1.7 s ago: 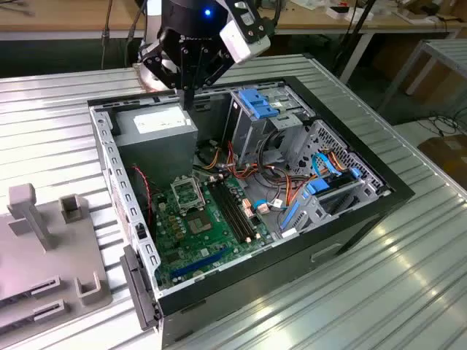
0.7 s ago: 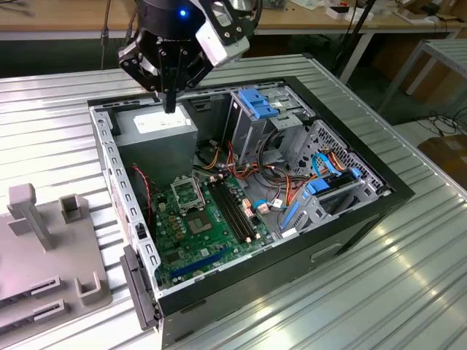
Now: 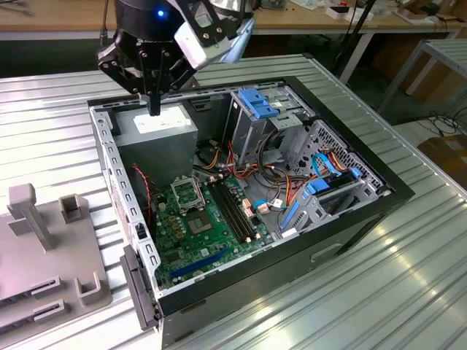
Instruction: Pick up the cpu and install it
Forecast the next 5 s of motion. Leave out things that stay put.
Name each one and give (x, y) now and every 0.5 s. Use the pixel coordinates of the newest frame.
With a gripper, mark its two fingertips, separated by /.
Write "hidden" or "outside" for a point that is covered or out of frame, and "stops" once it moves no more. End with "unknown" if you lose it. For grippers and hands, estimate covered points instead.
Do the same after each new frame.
gripper: (149, 113)/(149, 113) (143, 118)/(143, 118) (142, 118)/(141, 118) (131, 121)/(131, 121) (119, 126)/(118, 126) (104, 133)/(103, 133) (86, 137)/(86, 137) (72, 139)/(71, 139) (40, 145)/(39, 146) (17, 150)/(16, 150) (9, 151)/(8, 152)

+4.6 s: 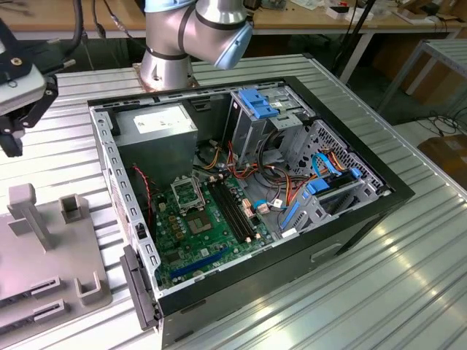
gripper: (13, 151)/(12, 151) (9, 151)/(8, 152) outside outside outside outside outside outside outside stops

